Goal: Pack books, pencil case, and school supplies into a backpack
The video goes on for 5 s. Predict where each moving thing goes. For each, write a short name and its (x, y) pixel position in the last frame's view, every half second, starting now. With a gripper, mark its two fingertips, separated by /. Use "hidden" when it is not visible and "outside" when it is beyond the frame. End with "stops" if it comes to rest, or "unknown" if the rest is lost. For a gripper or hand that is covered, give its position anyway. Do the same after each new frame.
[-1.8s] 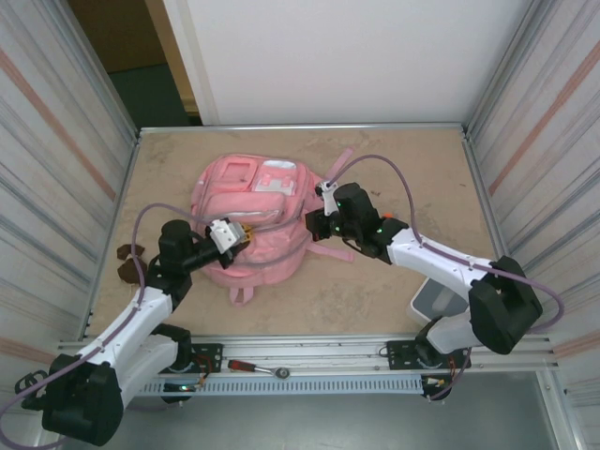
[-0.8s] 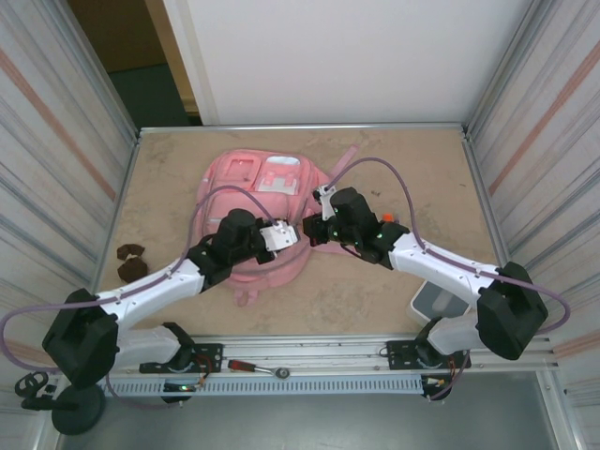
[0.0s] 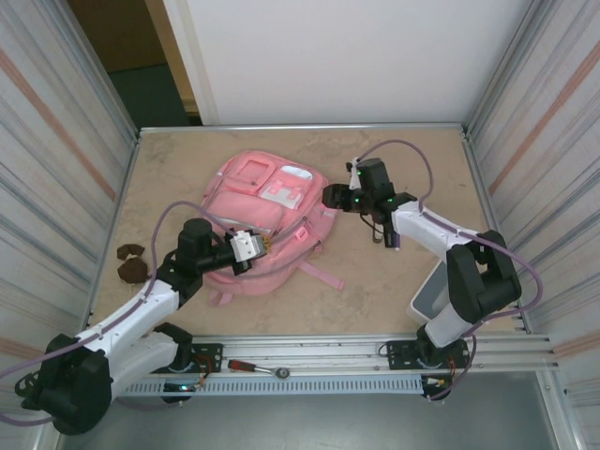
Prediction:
pink backpack: (267, 222) (268, 222) (285, 220) (278, 205) (271, 193) (265, 193) stops
robot's left gripper: (270, 240)/(271, 242) (272, 243)/(273, 245) (277, 238)/(278, 240) (235, 201)/(249, 212) (222, 202)/(245, 206) (217, 218)/(243, 217) (214, 207)/(247, 212) (214, 202)/(241, 206) (219, 206)/(234, 207) stops
robot's right gripper: (325, 195)/(342, 196) (316, 176)/(326, 180) (349, 183)/(349, 183) (336, 206)/(337, 206) (331, 167)/(348, 176) (329, 202)/(333, 204) (298, 207)/(317, 206) (298, 214)/(317, 213) (303, 214)/(322, 213) (304, 214)/(323, 213) (307, 214)/(326, 213)

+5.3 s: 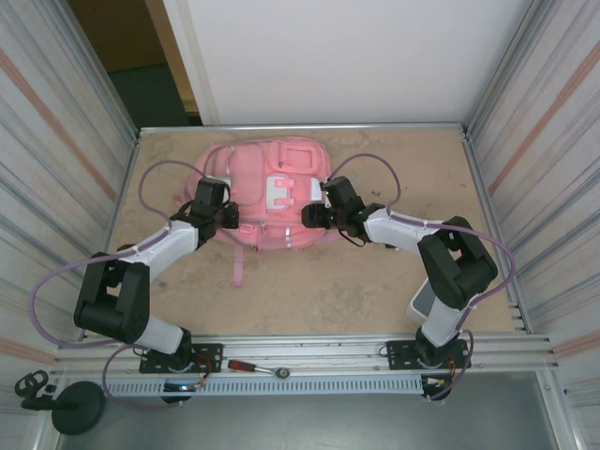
pink backpack: (262, 194) (262, 194) (270, 197) (276, 204) (276, 204) (276, 205) (283, 206) (289, 209) (290, 210) stops
robot's left gripper: (226, 207)/(232, 208) (228, 207)/(229, 207) (246, 215)/(247, 215) (273, 229)/(274, 229) (273, 231)/(274, 232) (271, 234)/(272, 234) (263, 237)/(264, 238) (273, 240)/(274, 240) (296, 247)/(297, 247) (296, 247)/(296, 247) (276, 241)/(276, 242)
robot's right gripper: (307, 215)/(327, 214) (317, 218)/(339, 217) (311, 230)/(333, 229) (313, 226)/(331, 227) (289, 214)/(303, 219) (284, 213)/(287, 215) (299, 212)/(299, 213) (308, 206)/(308, 206) (318, 204)/(330, 207) (310, 222)/(314, 223) (320, 218)/(321, 218)

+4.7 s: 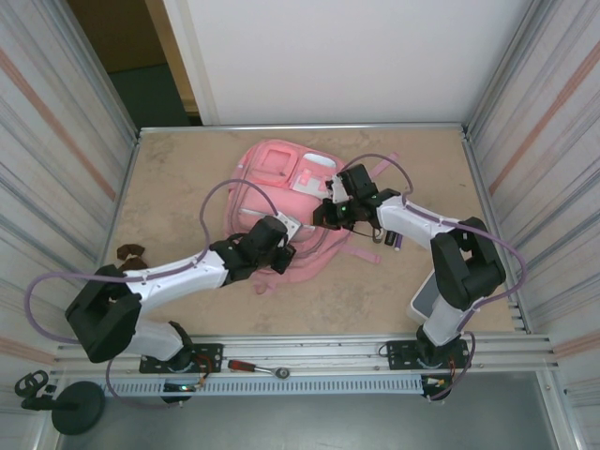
robot's left gripper: (288, 244)/(289, 244) (278, 243)/(279, 243) (302, 247)/(303, 247) (305, 248)/(306, 249) (303, 247)/(303, 248) (286, 243)/(286, 243) (269, 247)/(269, 248) (285, 253)/(286, 253) (296, 256)/(297, 257) (291, 254)/(291, 254) (264, 241)/(264, 241)
robot's right gripper: (314, 221)/(314, 221) (321, 214)/(321, 215) (317, 199)/(325, 200) (334, 236)/(352, 240) (343, 236)/(343, 236) (346, 231)/(346, 231) (352, 217)/(352, 217) (347, 205)/(357, 208) (318, 221)/(331, 226) (323, 225)/(324, 225) (315, 223)/(315, 223)

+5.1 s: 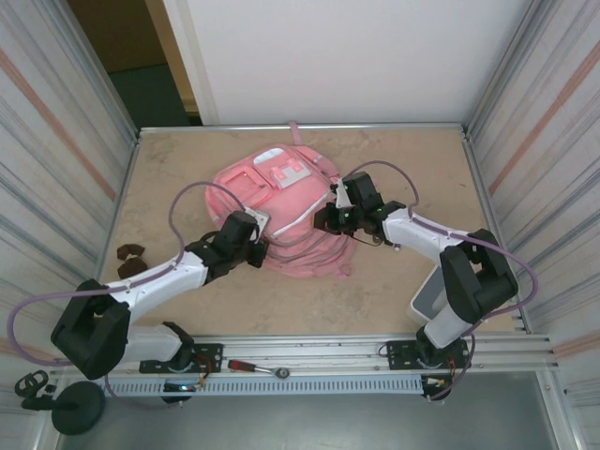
small grey stapler: (378, 231) (378, 231) (378, 231) (378, 231) (378, 231) (378, 231) (378, 231) (377, 231) (356, 226) (321, 219) (292, 208)
robot's left gripper: (259, 239)/(264, 241) (265, 232)/(284, 244) (299, 216)/(318, 236) (299, 204)/(322, 231) (298, 205)/(319, 227) (300, 205)/(315, 220) (303, 210)/(306, 212) (303, 210)/(303, 211) (296, 208)/(297, 209) (293, 195)/(294, 196) (293, 182)/(294, 183)
robot's right gripper: (313, 223)/(314, 224) (337, 208)/(352, 211) (373, 212)/(404, 219) (382, 211)/(414, 219) (376, 214)/(408, 222) (376, 217)/(407, 225) (368, 226)/(398, 231) (370, 228)/(385, 229) (373, 224)/(380, 225) (324, 215)/(328, 215) (290, 198)/(294, 200)

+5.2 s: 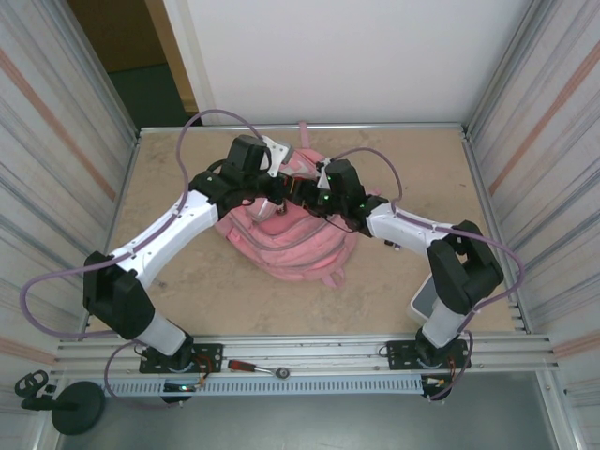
black highlighter with orange cap: (393, 229) (393, 229) (393, 229) (393, 229) (386, 225) (377, 219) (358, 215) (339, 211) (321, 211) (302, 212) (291, 212)
robot's left gripper: (290, 180)/(290, 180) (289, 185)/(290, 186) (291, 193)/(292, 193) (293, 194)/(293, 195) (293, 196)/(293, 197) (293, 198)/(293, 198) (292, 199)/(293, 199) (291, 197)/(292, 197) stops
robot's right gripper: (284, 193)/(294, 199) (346, 200)/(365, 205) (383, 227)/(400, 233) (381, 226)/(397, 231) (365, 227)/(379, 229) (364, 223)/(383, 226) (371, 225)/(378, 226) (338, 219)/(344, 219) (296, 220)/(300, 220) (289, 203)/(298, 207) (326, 212)/(339, 215)

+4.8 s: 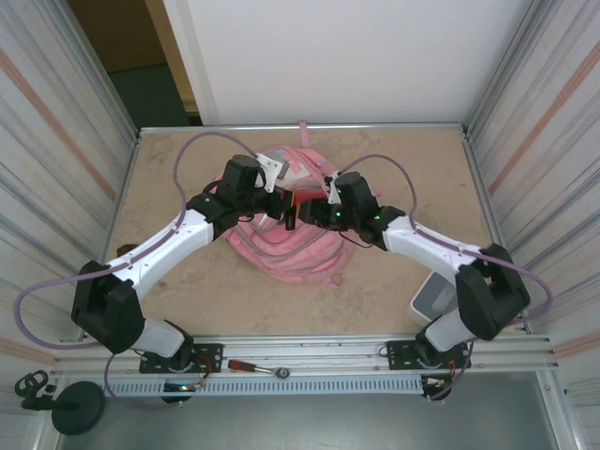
purple marker pen: hidden hidden (401, 233) (376, 229) (346, 224) (315, 219) (307, 217) (306, 215) (305, 214) stops
robot's right gripper: (300, 211)/(311, 214) (377, 209)/(395, 216) (393, 233)/(405, 238) (398, 233)/(401, 234) (370, 212)/(372, 213) (314, 220)/(316, 220) (300, 221)/(301, 221) (299, 216)/(301, 217) (303, 210)/(305, 211) (302, 205)/(306, 207) (305, 204)/(314, 207)

